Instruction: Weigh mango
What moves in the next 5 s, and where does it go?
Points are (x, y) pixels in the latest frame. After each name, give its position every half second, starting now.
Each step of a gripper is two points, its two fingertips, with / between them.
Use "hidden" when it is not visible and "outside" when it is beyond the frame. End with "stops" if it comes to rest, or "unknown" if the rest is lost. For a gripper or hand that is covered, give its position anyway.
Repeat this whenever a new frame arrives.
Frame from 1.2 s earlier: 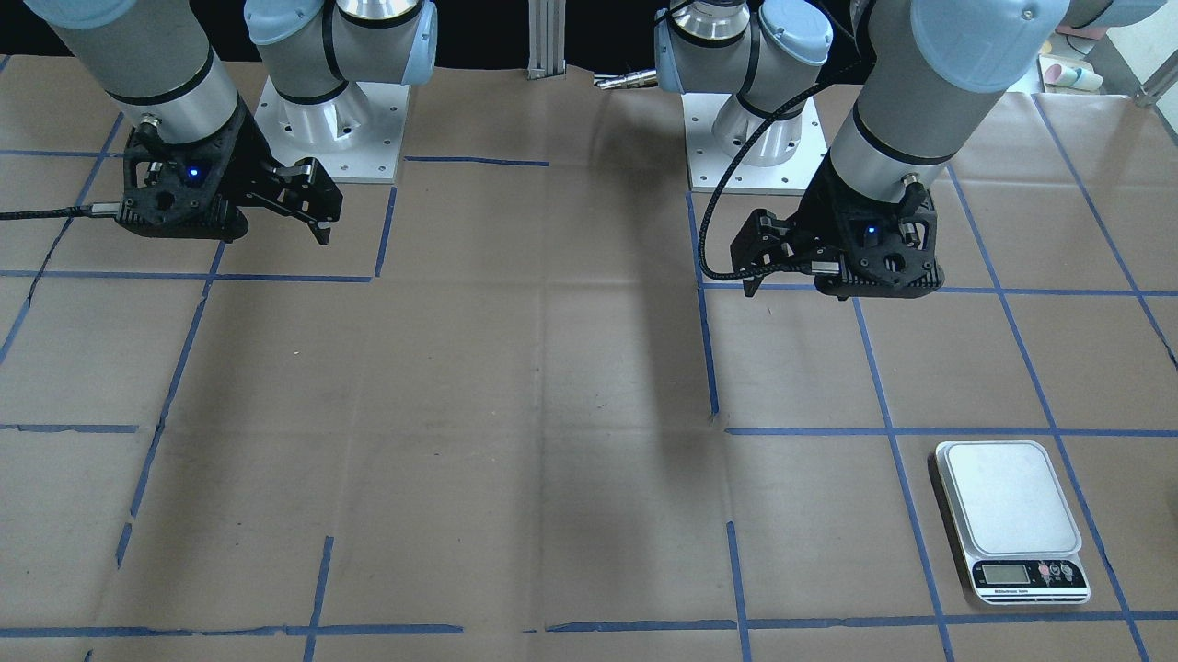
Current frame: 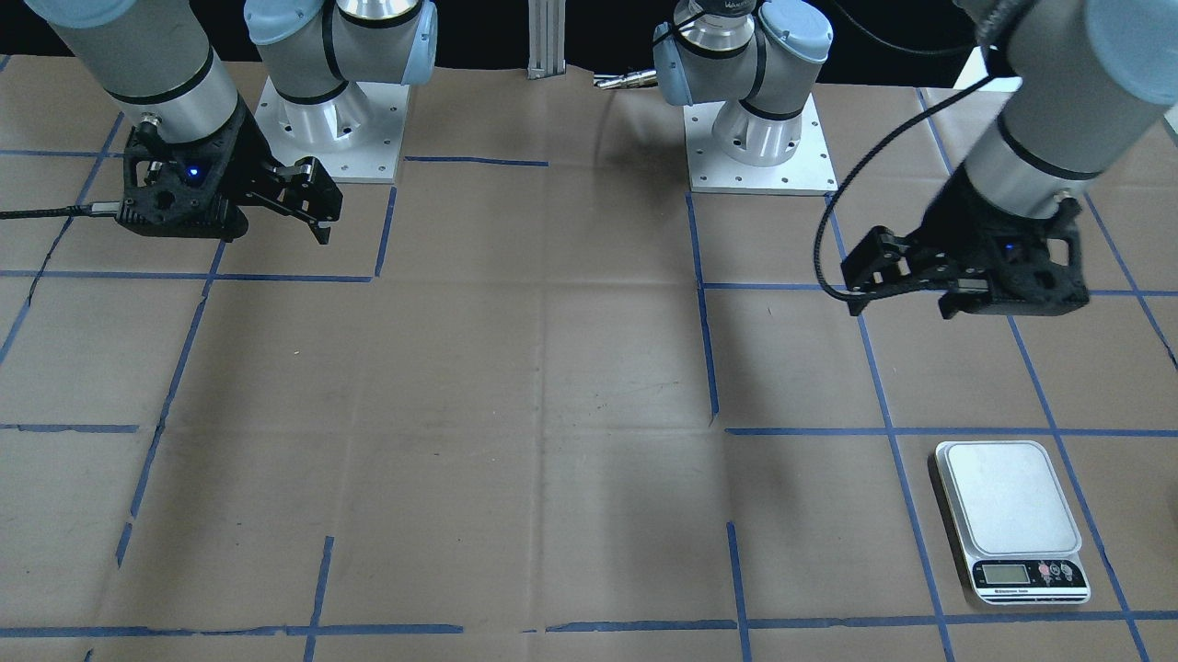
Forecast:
robot's left gripper: (938, 313)/(855, 309) (1156, 364)/(1078, 357) outside outside outside outside/(1175, 531) outside outside/(1168, 500) (1091, 521)/(1047, 523) (1035, 514)/(993, 518) (1029, 502)/(987, 507)

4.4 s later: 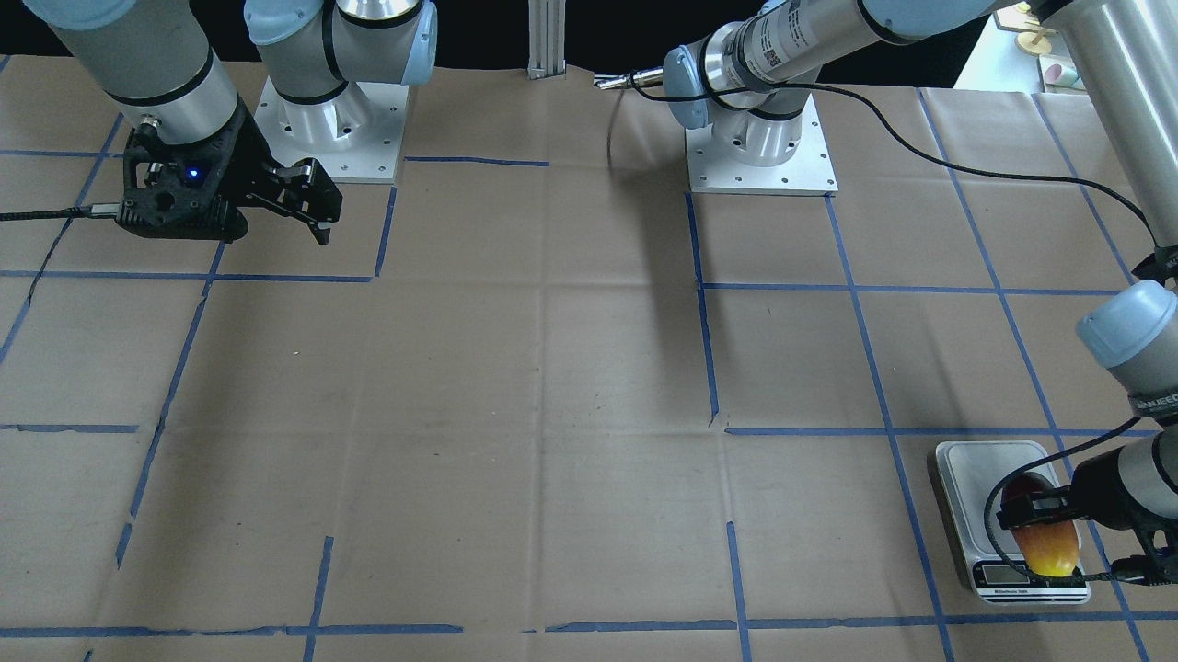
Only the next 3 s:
red-yellow mango: (1042, 528) (1036, 520) (1030, 511) stops
robot's left gripper: (1045, 519)/(1001, 523) (1029, 504)/(987, 509) (1061, 495)/(1005, 502) (1102, 438)/(1030, 452) (1009, 360)/(928, 378) (880, 300)/(796, 310) (839, 278)/(757, 284)

